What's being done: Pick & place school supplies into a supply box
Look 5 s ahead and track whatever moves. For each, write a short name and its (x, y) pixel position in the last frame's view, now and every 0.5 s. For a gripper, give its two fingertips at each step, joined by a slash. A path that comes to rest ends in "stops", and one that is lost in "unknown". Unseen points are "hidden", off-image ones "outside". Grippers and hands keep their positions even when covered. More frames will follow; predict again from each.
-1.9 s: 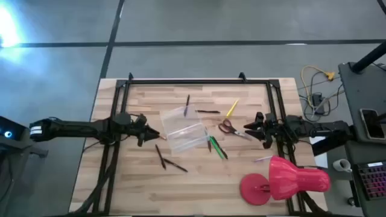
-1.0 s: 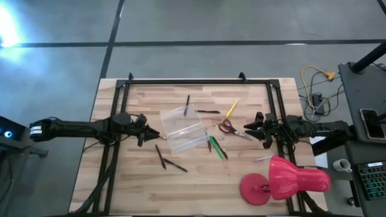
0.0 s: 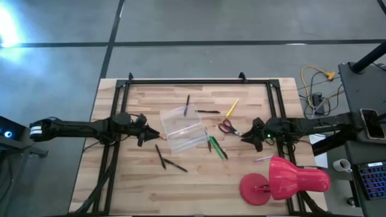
red-handled scissors: (232, 130) (232, 130) (232, 129) (233, 122) (206, 107) (172, 124) stops
robot's left gripper: (160, 135)/(160, 137) (160, 135)/(160, 137) (160, 135)/(160, 137) (160, 135)/(160, 137) (160, 135)/(160, 137) (160, 135)/(160, 137) (160, 135)/(160, 137) (160, 134)/(160, 137) (161, 129)/(162, 129) (162, 126)/(161, 126) (158, 109)/(158, 108)
robot's right gripper: (240, 139)/(241, 136) (231, 126)/(233, 123) (223, 128)/(226, 124) (224, 119)/(225, 118) (203, 104)/(203, 104) (186, 116)/(186, 116) (192, 118)/(192, 118) (212, 124)/(212, 124) (230, 137)/(231, 137) (222, 132)/(226, 127) (220, 128)/(224, 123)

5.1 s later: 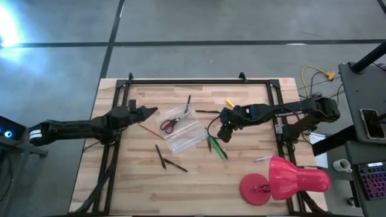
black pen: (220, 148) (220, 148) (220, 148) (220, 148) (220, 148) (220, 148) (221, 144) (217, 128) (195, 122) (189, 130) (186, 135)
robot's left gripper: (157, 109)/(158, 109) (159, 105)/(159, 105) (170, 100)/(170, 100) (173, 110)/(173, 110) (173, 116)/(173, 116) (173, 119)/(173, 119) (171, 121)/(171, 121) (172, 127)/(172, 127) (170, 136)/(170, 136) (166, 138)/(166, 138) (165, 138)/(165, 138)
robot's right gripper: (221, 128)/(224, 124) (221, 128)/(223, 124) (223, 132)/(225, 128) (224, 142)/(226, 138) (220, 149)/(223, 146) (220, 149)/(223, 146) (228, 146)/(228, 145) (217, 128)/(217, 128) (191, 124)/(191, 124) (190, 136)/(190, 135) (192, 137)/(192, 136)

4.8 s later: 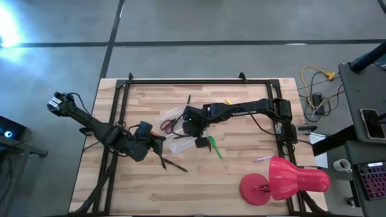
robot's right gripper: (189, 136)/(189, 135) (192, 138)/(192, 132) (206, 114)/(207, 108) (210, 114)/(211, 108) (212, 115)/(213, 110) (214, 112)/(214, 112) (206, 108)/(206, 108) (207, 112)/(207, 112) (209, 120)/(211, 117) (203, 117)/(205, 112) (206, 119)/(207, 116)

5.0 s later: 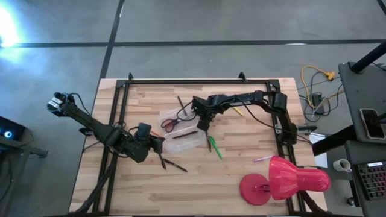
black pen: (204, 116) (205, 115) (197, 123) (188, 131) (183, 138) (182, 138) stops
robot's right gripper: (206, 119)/(207, 116) (208, 118)/(208, 118) (205, 110)/(205, 110) (189, 129)/(189, 129) (185, 140)/(185, 140) (187, 143)/(186, 139) (191, 127)/(192, 121) (185, 105)/(188, 100) (183, 107)/(186, 102) (183, 104)/(187, 100) (180, 103)/(184, 100)

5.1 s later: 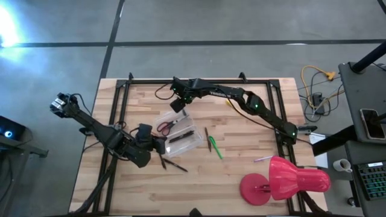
yellow mechanical pencil: (235, 108) (235, 108) (235, 108) (235, 108) (235, 108) (233, 108) (227, 105) (203, 112) (191, 130) (184, 141) (185, 142)
robot's left gripper: (167, 138)/(167, 138) (166, 137)/(166, 137) (165, 137)/(165, 137) (166, 138)/(166, 138) (167, 138)/(167, 138) (167, 138)/(167, 138) (167, 138)/(167, 138) (167, 138)/(167, 138) (167, 130)/(167, 130) stops
robot's right gripper: (180, 104)/(184, 101) (188, 100)/(191, 96) (209, 105)/(212, 102) (230, 110)/(234, 106) (232, 109)/(238, 104) (231, 110)/(234, 108) (224, 108)/(225, 108) (200, 116)/(200, 116) (182, 136)/(182, 135) (186, 145)/(185, 143) (200, 144)/(200, 141)

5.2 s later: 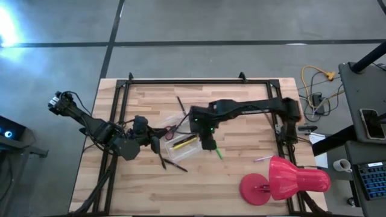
light purple pen: (264, 159) (264, 159) hidden hidden hidden hidden hidden (263, 155) (263, 155) (262, 153) (259, 151)
robot's left gripper: (167, 130)/(167, 130) (167, 130)/(167, 130) (169, 133)/(169, 133) (169, 138)/(169, 138) (164, 158)/(164, 158) (160, 160)/(161, 160) (155, 161)/(161, 161) (157, 153)/(163, 152) (156, 156)/(158, 156) (160, 160)/(161, 160) (173, 138)/(173, 138)
robot's right gripper: (200, 141)/(199, 137) (241, 142)/(241, 138) (262, 158)/(261, 151) (264, 160)/(264, 152) (261, 159)/(263, 152) (257, 153)/(262, 147) (252, 151)/(257, 146) (253, 147)/(258, 141) (253, 145)/(256, 138) (253, 132)/(256, 126) (243, 121)/(247, 115)

